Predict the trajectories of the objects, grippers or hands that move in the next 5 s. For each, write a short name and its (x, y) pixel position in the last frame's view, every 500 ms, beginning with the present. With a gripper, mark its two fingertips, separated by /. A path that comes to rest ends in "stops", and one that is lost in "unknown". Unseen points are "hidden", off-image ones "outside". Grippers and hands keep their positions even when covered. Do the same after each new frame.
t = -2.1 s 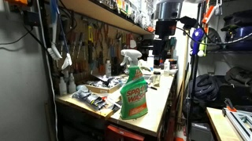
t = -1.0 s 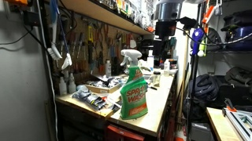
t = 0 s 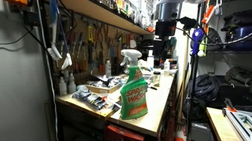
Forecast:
gripper: (163, 60)/(157, 66) (163, 60)/(157, 66) (163, 60)/(157, 66) (163, 60)/(157, 66) (160, 61)/(150, 67) (156, 72)/(144, 77) (152, 74)/(139, 77) (148, 82)/(135, 84) (143, 88)/(135, 89) (141, 90)/(133, 91) (138, 93)/(137, 93)

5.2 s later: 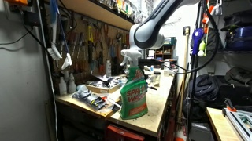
gripper: (138, 92)/(136, 92) (136, 70)/(135, 70) (141, 68)/(138, 67) (146, 85)/(134, 85) (143, 89)/(130, 90) (143, 84)/(130, 87) (140, 87)/(129, 89) (138, 92)/(130, 94) (134, 92)/(134, 92) (134, 66)/(133, 66) (145, 61)/(144, 61)

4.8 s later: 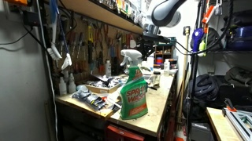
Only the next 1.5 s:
gripper: (143, 61)/(142, 61) (144, 61)/(144, 61) (151, 66)/(150, 66) (152, 69)/(149, 69)

